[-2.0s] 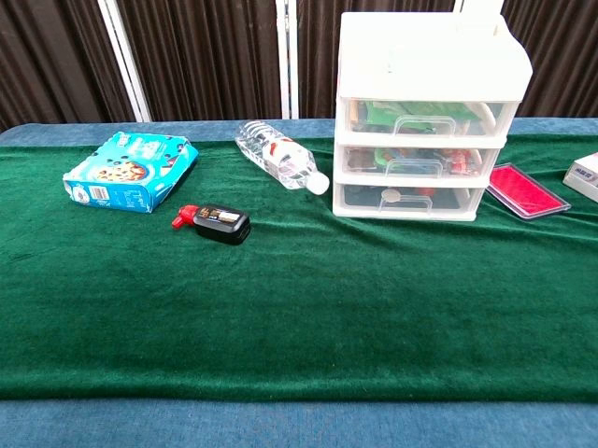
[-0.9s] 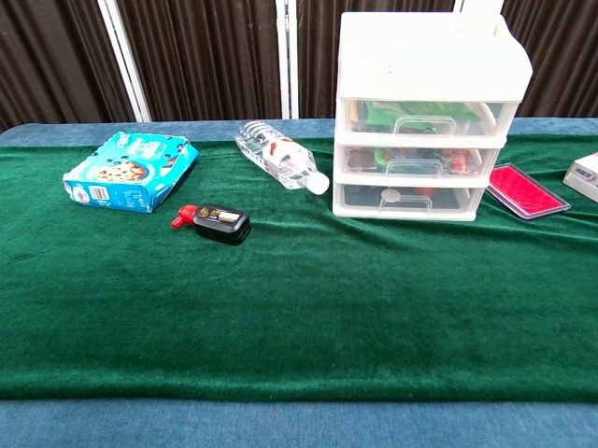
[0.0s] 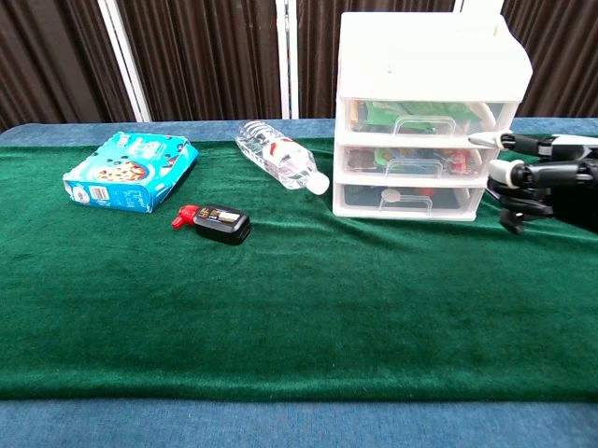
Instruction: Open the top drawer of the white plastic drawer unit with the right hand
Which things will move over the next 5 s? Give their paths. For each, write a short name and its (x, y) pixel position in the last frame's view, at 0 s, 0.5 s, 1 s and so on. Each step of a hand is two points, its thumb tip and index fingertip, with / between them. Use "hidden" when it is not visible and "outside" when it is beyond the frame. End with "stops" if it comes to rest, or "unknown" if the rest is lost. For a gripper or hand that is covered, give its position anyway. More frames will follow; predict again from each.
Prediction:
right robot hand: (491, 166)/(468, 139) (449, 164)/(435, 141) (426, 150)/(411, 127) (418, 147)/(404, 123) (419, 148)/(404, 127) (414, 149)/(399, 132) (415, 148)/(392, 134) (423, 152)/(397, 136) (434, 155)/(406, 131) (461, 165)/(431, 121) (488, 138)/(446, 111)

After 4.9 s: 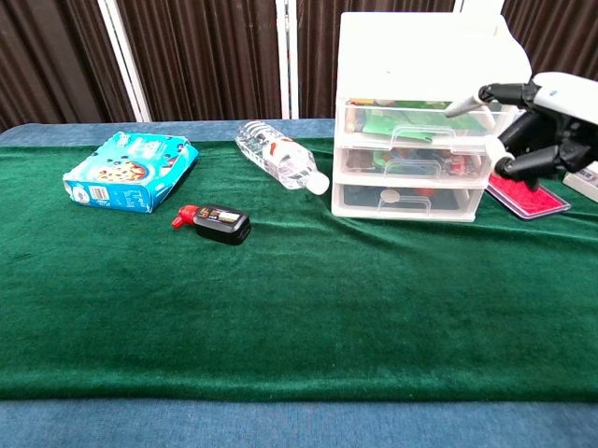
clear plastic drawer with green packets: (420, 113) (420, 113) (420, 113) (420, 114) (421, 116) (423, 118) (427, 123) (431, 129) (434, 134) (436, 140) (437, 142)
right robot hand: (489, 140)/(446, 114) (486, 128)/(448, 102) (480, 122)/(445, 104) (476, 120)/(441, 112) (477, 119)/(441, 119) (484, 120)/(448, 124) (497, 125)/(460, 131) (511, 130)/(471, 136) (521, 134)/(480, 142) (532, 136)/(488, 144) (536, 135)/(491, 145)

